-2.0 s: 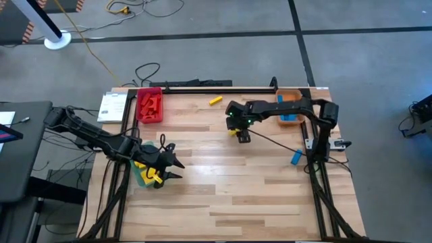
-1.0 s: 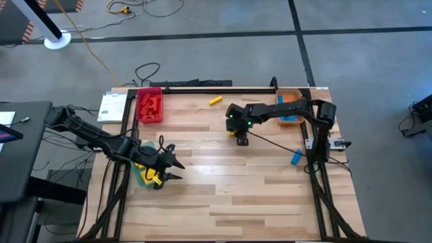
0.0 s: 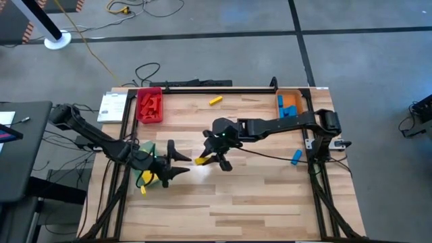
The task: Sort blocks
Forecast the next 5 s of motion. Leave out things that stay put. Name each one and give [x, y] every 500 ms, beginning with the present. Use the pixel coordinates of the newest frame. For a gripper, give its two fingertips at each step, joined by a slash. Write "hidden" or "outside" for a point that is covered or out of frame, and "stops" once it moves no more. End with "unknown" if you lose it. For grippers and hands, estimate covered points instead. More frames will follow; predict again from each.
yellow block: [202, 160] [203, 165] [203, 167] [202, 168] [202, 169] [180, 163] hidden hidden hidden hidden hidden
robot's left gripper: [192, 160]/[190, 169] [200, 159]/[198, 167] [201, 165]/[198, 173] [200, 168]/[199, 172] [199, 169]/[199, 171] [184, 162]/[183, 165] [158, 156]/[157, 158] [146, 157]/[145, 160] [146, 156]/[145, 161] [154, 158]/[152, 168] [157, 161]/[155, 171]
robot's right gripper: [203, 165]/[201, 160] [204, 171]/[201, 166] [204, 172]/[201, 168] [203, 172]/[201, 167] [203, 172]/[201, 166] [221, 169]/[218, 158] [255, 172]/[254, 161] [282, 175]/[283, 164] [302, 168]/[301, 158] [295, 167]/[295, 158] [294, 167]/[292, 159]

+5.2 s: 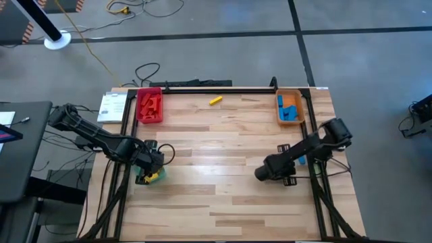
blue block: [300, 157] [300, 157] [300, 157] [300, 158] hidden hidden hidden hidden hidden hidden [269, 151]
robot's left gripper: [157, 161]/[155, 171] [158, 161]/[156, 172] [164, 164]/[161, 174] [164, 164]/[161, 174] [165, 164]/[162, 174] [166, 164]/[163, 174] stops
robot's right gripper: [291, 166]/[290, 160] [285, 163]/[285, 163] [297, 164]/[300, 160] [299, 162]/[302, 159] [302, 161]/[305, 158] [306, 160]/[307, 159] [282, 158]/[282, 158] [261, 157]/[261, 157] [271, 165]/[272, 156] [275, 166]/[273, 155] [264, 161]/[262, 150]

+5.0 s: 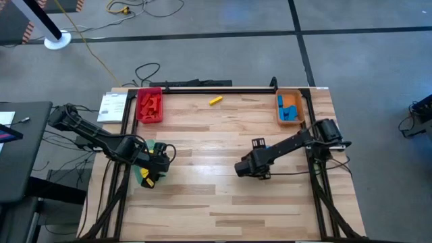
blue block: [269, 151] hidden hidden hidden hidden hidden hidden hidden [288, 110] stops
robot's left gripper: [169, 165]/[165, 175] [169, 165]/[165, 175] [170, 166]/[167, 176] [170, 166]/[167, 176] [171, 166]/[168, 176] [173, 167]/[170, 177] [175, 164]/[172, 175] [178, 164]/[174, 175] [182, 164]/[178, 175] [183, 165]/[179, 175] [191, 136]/[191, 147]
robot's right gripper: [264, 161]/[262, 150] [261, 157]/[259, 146] [266, 161]/[262, 150] [267, 160]/[263, 150] [264, 158]/[262, 153] [260, 152]/[259, 148] [267, 132]/[267, 128] [271, 112]/[273, 109] [283, 105]/[286, 103] [282, 112]/[291, 106] [267, 109]/[277, 102]

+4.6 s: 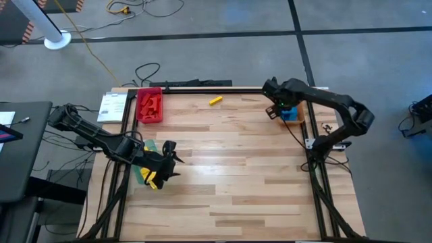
yellow block: [215, 101] [215, 101] [215, 101] [215, 101] [215, 101] [218, 101] [221, 102] [222, 102] [224, 101] [225, 104] [218, 110]
robot's left gripper: [184, 163]/[181, 174] [193, 130]/[193, 140] [201, 109]/[204, 118] [206, 101]/[210, 108] [209, 98]/[213, 105] [209, 102]/[210, 104] [208, 107]/[208, 107] [216, 96]/[219, 102] [216, 100]/[218, 105] [217, 103]/[218, 107] [212, 111]/[212, 114]
robot's right gripper: [281, 112]/[291, 105] [262, 112]/[272, 104] [243, 142]/[248, 130] [239, 172]/[241, 158] [237, 180]/[239, 167] [235, 181]/[238, 168] [235, 182]/[237, 169] [235, 182]/[237, 169] [233, 180]/[235, 166] stops

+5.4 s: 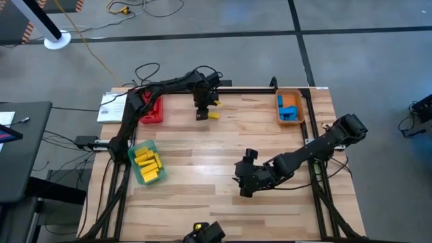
yellow block: [142, 157] [142, 157] [142, 157] [142, 157] hidden hidden hidden hidden hidden hidden [151, 171]
yellow block: [212, 115] [202, 118] [180, 134] [159, 152] [153, 162] [159, 166] hidden [153, 165] stops
green plastic container: [146, 163] [146, 163] [146, 163] [146, 163] [149, 164] [156, 164] [157, 176] stops
robot's left gripper: [204, 115]/[204, 117] [192, 116]/[191, 120] [169, 129]/[169, 133] [147, 152]/[148, 156] [140, 165]/[141, 169] [155, 172]/[155, 176] [148, 188]/[148, 192] [146, 194]/[146, 200] [148, 185]/[147, 195] [167, 154]/[165, 166] [158, 146]/[155, 157]
robot's right gripper: [233, 178]/[235, 165] [234, 178]/[236, 164] [233, 178]/[235, 165] [234, 178]/[235, 165] [233, 178]/[234, 165] [232, 179]/[234, 165] [232, 179]/[233, 165] [231, 178]/[233, 164] [231, 178]/[233, 164] [235, 178]/[234, 163] [261, 167]/[259, 151]

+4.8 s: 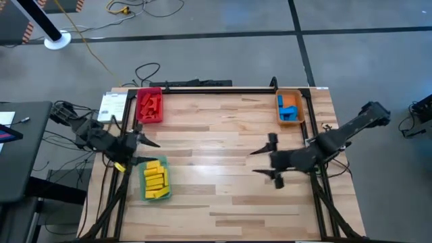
robot's right gripper: [252, 172]/[250, 156] [267, 159]/[266, 144] [268, 152]/[268, 138] [269, 149]/[268, 135] [266, 149]/[266, 137] stops

